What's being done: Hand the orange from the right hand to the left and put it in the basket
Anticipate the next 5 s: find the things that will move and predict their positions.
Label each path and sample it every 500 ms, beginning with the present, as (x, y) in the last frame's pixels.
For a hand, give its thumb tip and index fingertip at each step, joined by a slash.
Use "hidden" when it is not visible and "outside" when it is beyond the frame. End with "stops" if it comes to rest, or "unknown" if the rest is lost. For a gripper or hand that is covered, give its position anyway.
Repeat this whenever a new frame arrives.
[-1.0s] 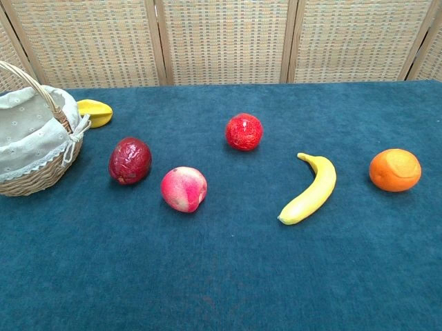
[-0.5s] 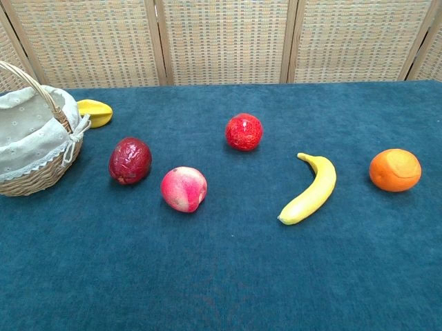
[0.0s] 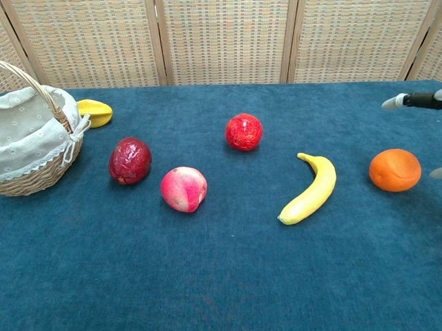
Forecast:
orange: (395, 170) (395, 170) (371, 147) (281, 142) (211, 206) (197, 231) (186, 238) (207, 234) (202, 238) (204, 238) (201, 233)
right robot hand: (431, 174)/(383, 106) (398, 202)/(352, 149) (369, 178)/(339, 148) (289, 183)/(240, 150) (228, 239)/(175, 216) (230, 245)/(148, 215) (256, 221)/(157, 176) (441, 131)/(409, 52) outside outside outside
left robot hand: outside outside outside outside outside outside outside outside (46, 167)/(124, 63) (135, 243)/(234, 196) (164, 258)/(241, 237)

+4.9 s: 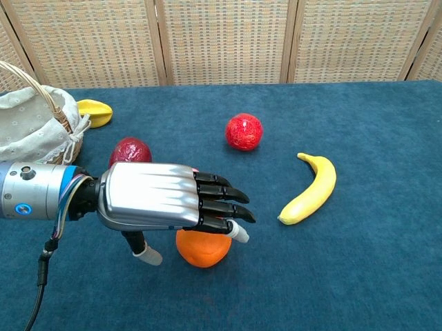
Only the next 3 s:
orange: (204, 238) (191, 212) (108, 146) (27, 106) (0, 107) (19, 124) (30, 134)
left robot hand: (160, 261)/(247, 240) (177, 246)/(219, 226) (108, 184)/(133, 162) (28, 137)/(42, 113) (0, 127)/(12, 102) (0, 128)/(10, 86) outside

